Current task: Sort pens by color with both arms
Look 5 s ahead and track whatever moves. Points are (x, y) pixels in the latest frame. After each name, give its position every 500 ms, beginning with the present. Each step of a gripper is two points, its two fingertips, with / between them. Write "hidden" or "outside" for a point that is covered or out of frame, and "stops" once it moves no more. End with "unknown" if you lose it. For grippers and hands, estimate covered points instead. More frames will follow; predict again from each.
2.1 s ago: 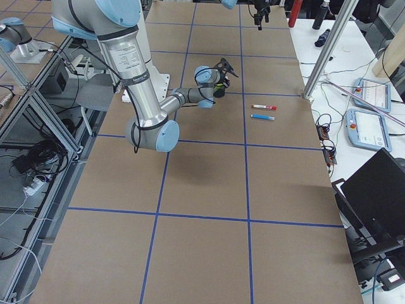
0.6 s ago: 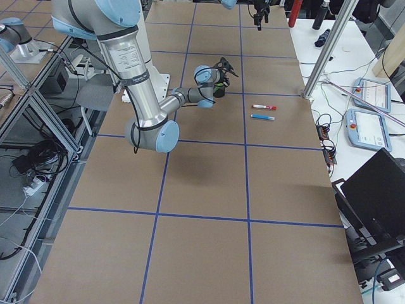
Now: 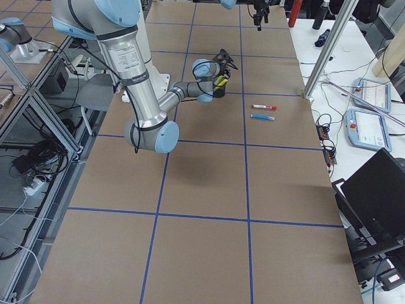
green marker: (220, 80) (224, 70) (232, 65) (246, 67) (259, 70) (270, 78) (278, 85) (266, 89) (256, 93) stops
robot's left gripper: (266, 23)/(260, 31) (266, 23)/(259, 31) (265, 24)/(258, 31) (263, 25)/(256, 32) (261, 25)/(255, 32) (260, 27)/(254, 34) (260, 27)/(253, 34) (260, 27)/(253, 34) (260, 27)/(253, 34) (259, 26)/(252, 32) (255, 24)/(250, 30)
robot's right gripper: (227, 69)/(229, 71) (232, 58)/(233, 60) (239, 53)/(240, 56) (250, 56)/(250, 59) (264, 63)/(264, 66) (279, 71)/(278, 73) (283, 76)/(283, 78) (277, 76)/(277, 78) (269, 74)/(269, 78) (266, 59)/(265, 70) (267, 56)/(266, 69)

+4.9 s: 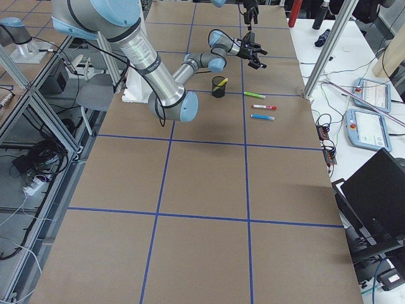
robot's left gripper: (256, 24)/(250, 30) (251, 26)/(247, 32) (241, 43)/(238, 49) (228, 55)/(226, 64) (226, 66)/(225, 76) (227, 71)/(227, 78) (227, 74)/(227, 80) (228, 76)/(228, 81) stops
robot's right gripper: (267, 55)/(266, 67) (265, 67)/(266, 79) (261, 72)/(263, 85) (261, 84)/(266, 99) (260, 90)/(266, 105) stops

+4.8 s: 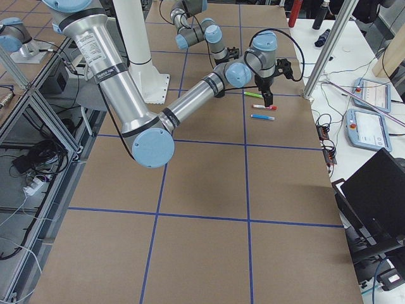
yellow marker: hidden hidden hidden (240, 53) hidden hidden (276, 58) hidden hidden (254, 85) (253, 86)
robot's left gripper: (229, 79)/(228, 81) (229, 74)/(228, 76) (232, 60)/(232, 62) (245, 49)/(244, 50) (265, 45)/(265, 45) (282, 46)/(282, 46) (283, 53)/(284, 54) (276, 62)/(276, 63) (271, 67)/(271, 68) (264, 69)/(264, 72) (259, 63)/(257, 69)

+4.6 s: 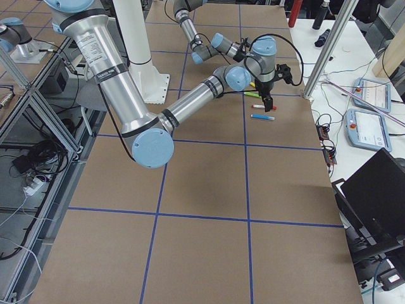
robot's left gripper: (262, 67)/(261, 72) (258, 62)/(255, 69) (253, 50)/(250, 59) (252, 21)/(247, 31) outside/(250, 4) outside outside outside outside stops
robot's right gripper: (261, 96)/(267, 111) (261, 96)/(267, 111) (263, 98)/(268, 113) (264, 112)/(270, 127) (258, 142)/(265, 160) (242, 189)/(249, 211) (221, 216)/(225, 240) (219, 220)/(222, 244) (231, 207)/(236, 230) (233, 204)/(237, 227) (224, 208)/(227, 231)

